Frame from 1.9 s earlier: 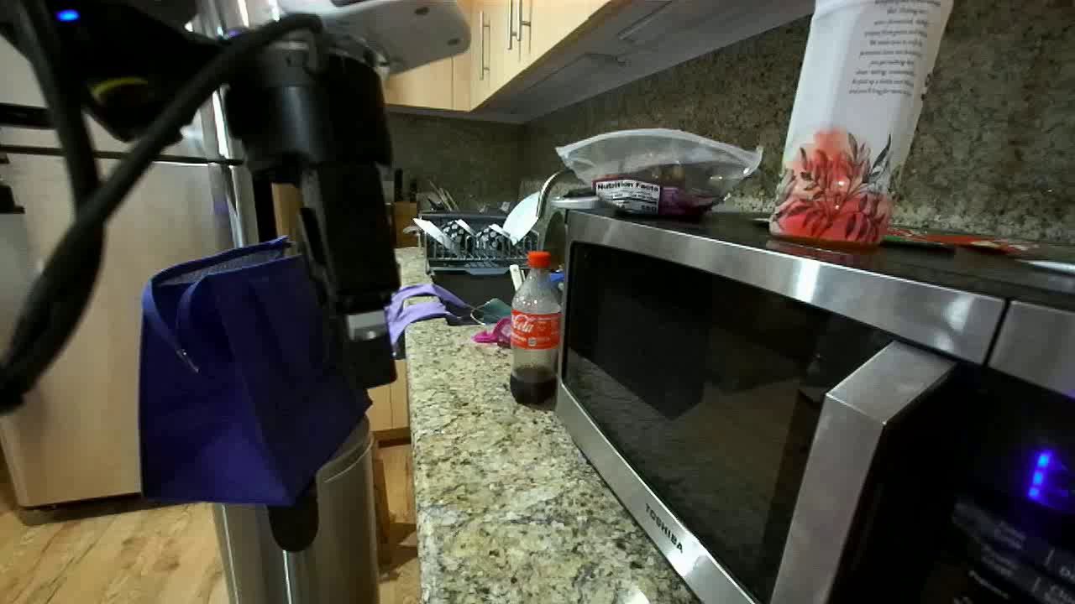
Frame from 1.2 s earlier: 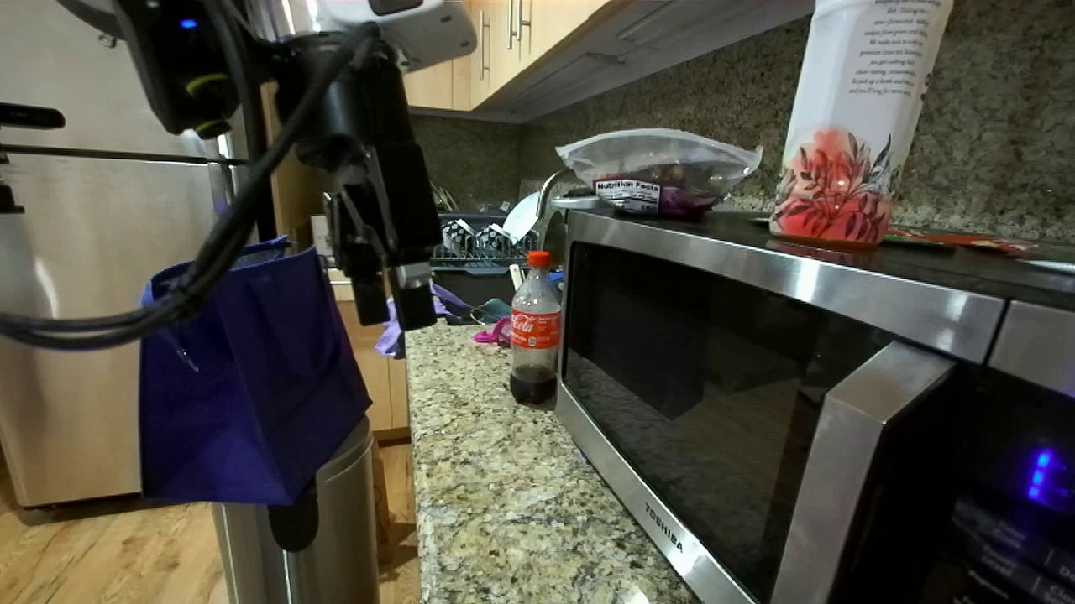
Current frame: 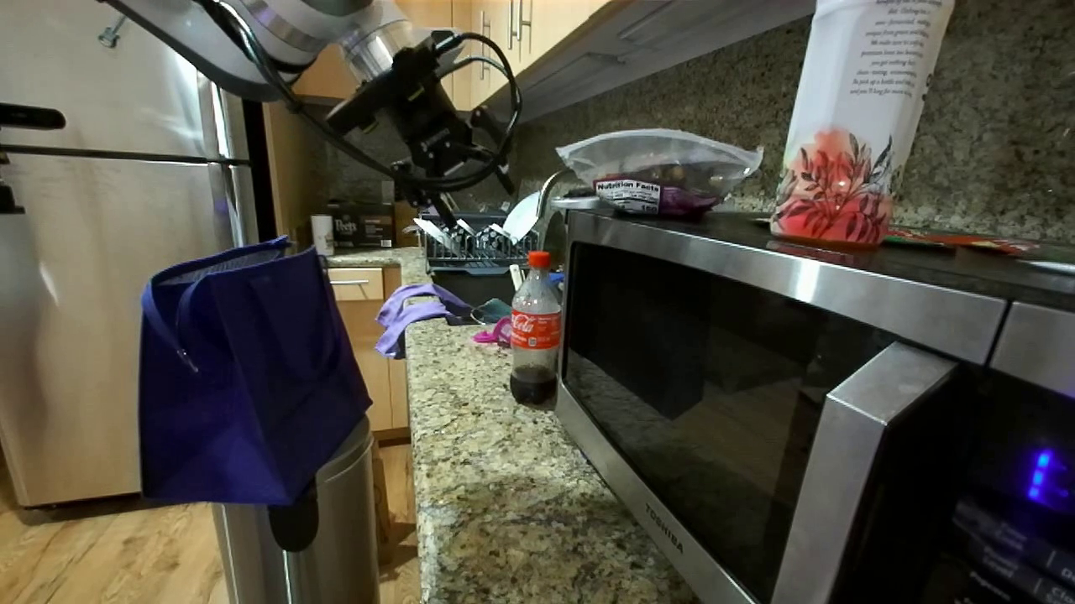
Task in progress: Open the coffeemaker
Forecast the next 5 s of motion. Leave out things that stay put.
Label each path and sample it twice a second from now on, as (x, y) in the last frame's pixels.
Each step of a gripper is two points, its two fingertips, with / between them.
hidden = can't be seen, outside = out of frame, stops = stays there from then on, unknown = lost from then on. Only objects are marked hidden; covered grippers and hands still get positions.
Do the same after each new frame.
gripper: (511, 194)/(458, 226) (510, 190)/(459, 222) (513, 181)/(466, 214) (529, 185)/(485, 222) (556, 171)/(519, 214) (570, 158)/(537, 204) (573, 134)/(546, 184) (546, 188)/(512, 229) (555, 179)/(521, 222) (588, 164)/(560, 215) (588, 161)/(562, 211)

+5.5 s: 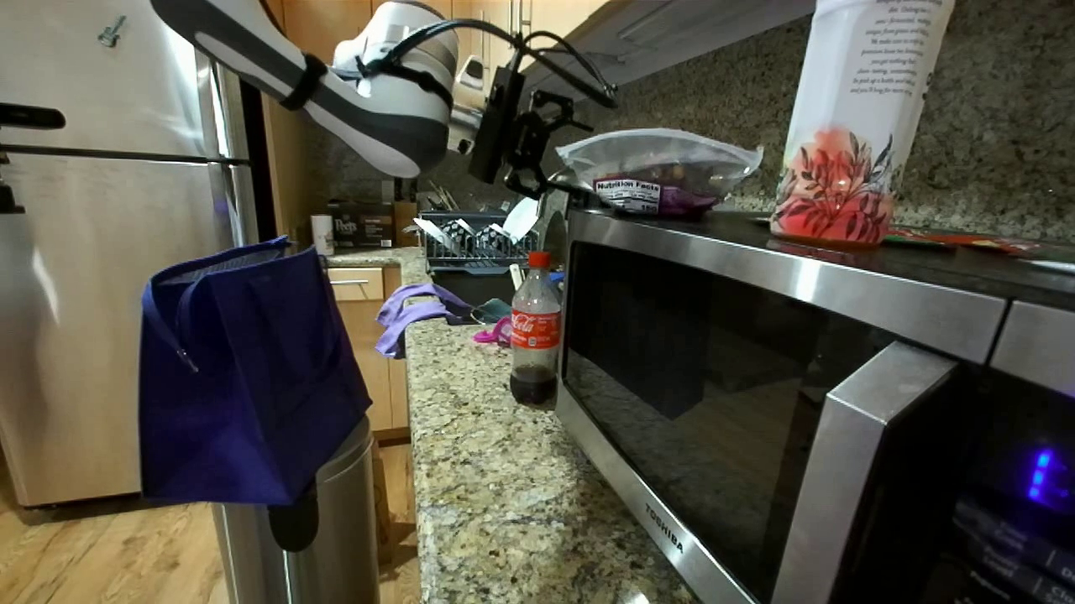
gripper: (589, 131)/(570, 186) (573, 72)/(566, 133) (572, 99)/(555, 154) (554, 79)/(537, 134) (572, 94)/(556, 152) (588, 83)/(575, 144) (602, 73)/(593, 135) (589, 70)/(580, 130) (586, 94)/(566, 152) (613, 146)/(588, 202) (613, 134)/(592, 192)

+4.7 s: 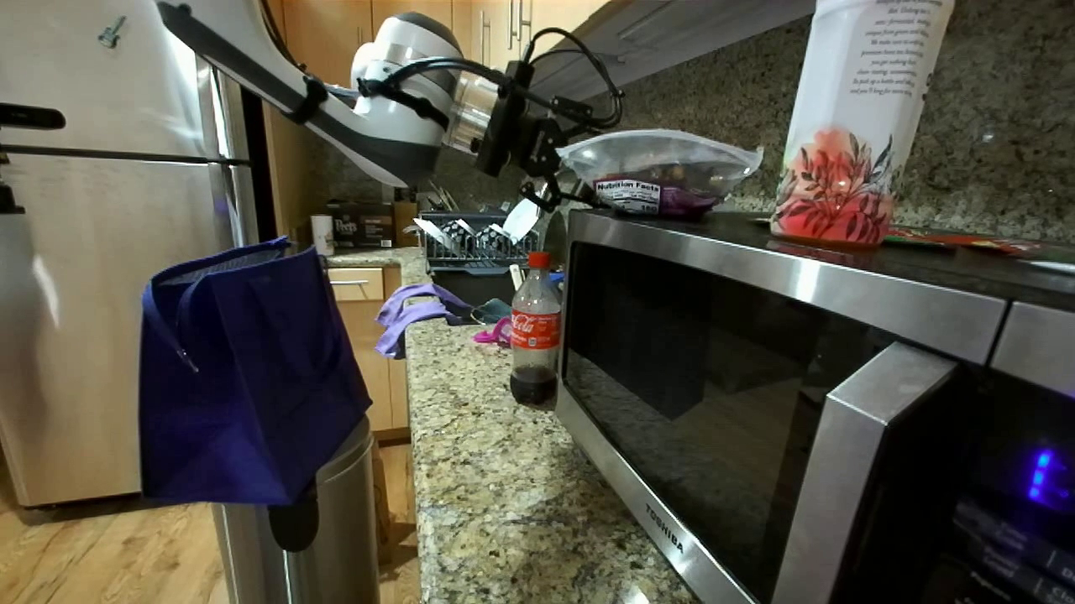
coffeemaker lid with silver handle: (596, 185) (600, 177) (605, 169) (612, 161) stops
gripper: (612, 142)/(590, 199) (615, 129)/(595, 187) (626, 122)/(601, 179) (639, 122)/(609, 174) (634, 129)/(598, 175) (597, 139)/(551, 173) (544, 125)/(489, 150) (493, 107)/(420, 122) (477, 78)/(391, 90) (476, 105)/(404, 114) (422, 169)/(370, 165)

